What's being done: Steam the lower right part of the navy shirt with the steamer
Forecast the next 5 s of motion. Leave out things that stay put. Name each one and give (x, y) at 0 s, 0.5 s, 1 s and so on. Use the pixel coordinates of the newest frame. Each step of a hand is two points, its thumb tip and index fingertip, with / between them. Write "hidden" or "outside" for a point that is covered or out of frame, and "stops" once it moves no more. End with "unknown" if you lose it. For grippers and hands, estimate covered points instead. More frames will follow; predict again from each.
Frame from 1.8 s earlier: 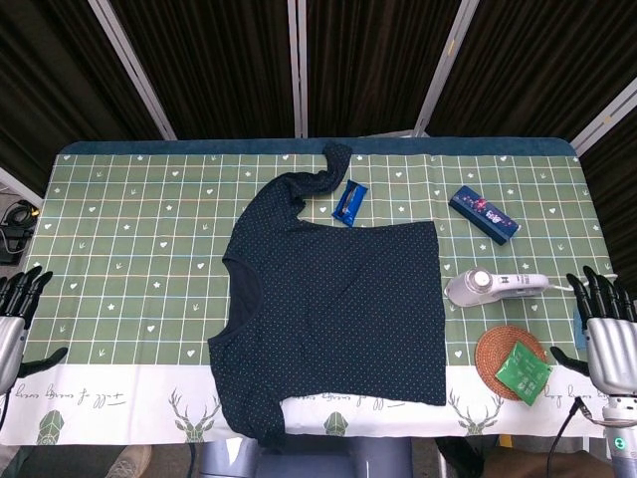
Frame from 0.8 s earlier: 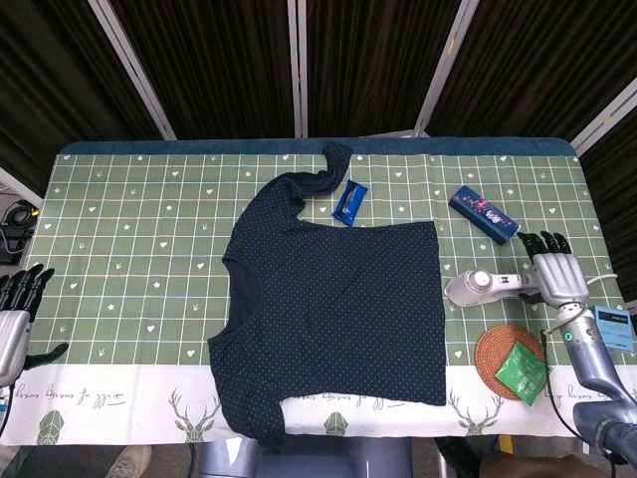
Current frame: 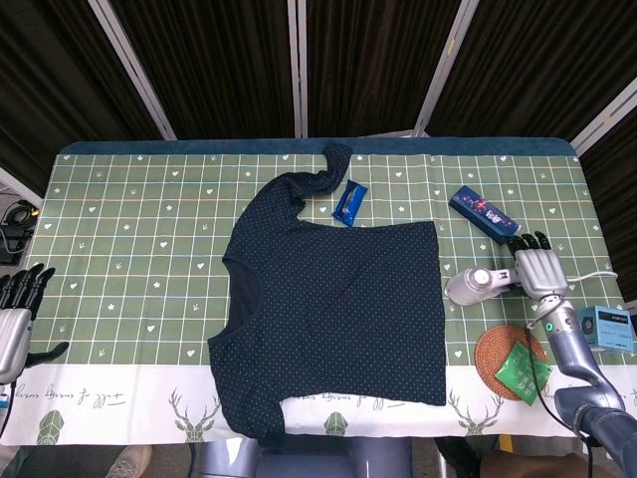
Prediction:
white handheld steamer: (493, 284) (493, 283) (492, 276) (476, 270) (414, 293) (358, 340) (354, 349) (382, 333) (411, 323) (393, 341) (376, 364)
right robot hand: (510, 288)/(508, 240) (508, 287)/(500, 249) (505, 284)/(502, 258) (492, 276)/(488, 251) (433, 292)/(420, 265) (373, 330)/(354, 311) (367, 338)/(350, 317) (396, 326)/(378, 303) (425, 319)/(407, 296) (407, 333)/(388, 311) (387, 353)/(368, 332)

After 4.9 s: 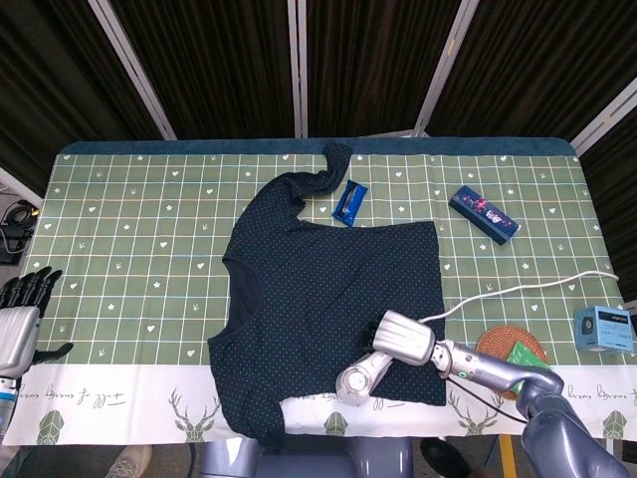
white handheld steamer: (372, 368) (390, 349) (423, 321) (414, 328) (404, 341) (399, 351) (409, 344) (430, 317) (426, 316) (408, 350) (404, 352)
right robot hand: (383, 356)/(364, 336) (404, 340)/(385, 320) (438, 318)/(417, 294) (429, 324)/(409, 301) (420, 335)/(400, 313) (414, 344)/(395, 322) (426, 338)/(405, 315) (446, 316)/(426, 293) (442, 316)/(421, 291) (424, 345)/(404, 321) (421, 346)/(401, 322)

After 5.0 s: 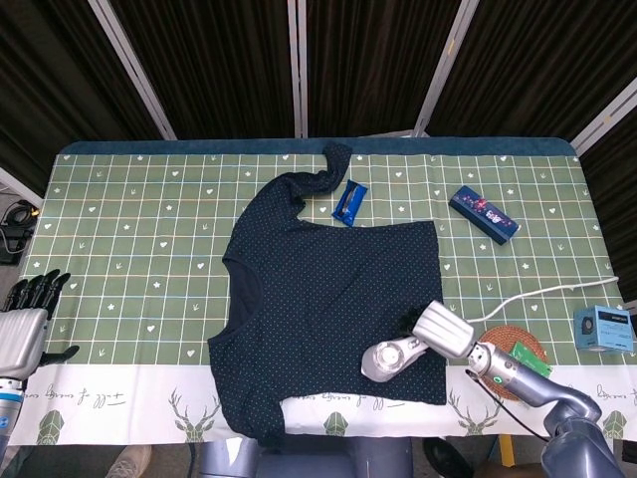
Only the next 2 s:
white handheld steamer: (404, 352) (445, 290) (489, 274) stops
left robot hand: (78, 348)/(70, 274) (79, 348)/(70, 274) (79, 348)/(70, 274) (77, 347)/(66, 272) (70, 345)/(56, 269)
right robot hand: (421, 346)/(401, 322) (464, 294)/(446, 264) (503, 283)/(487, 242) (506, 292)/(494, 231) (506, 313)/(494, 247)

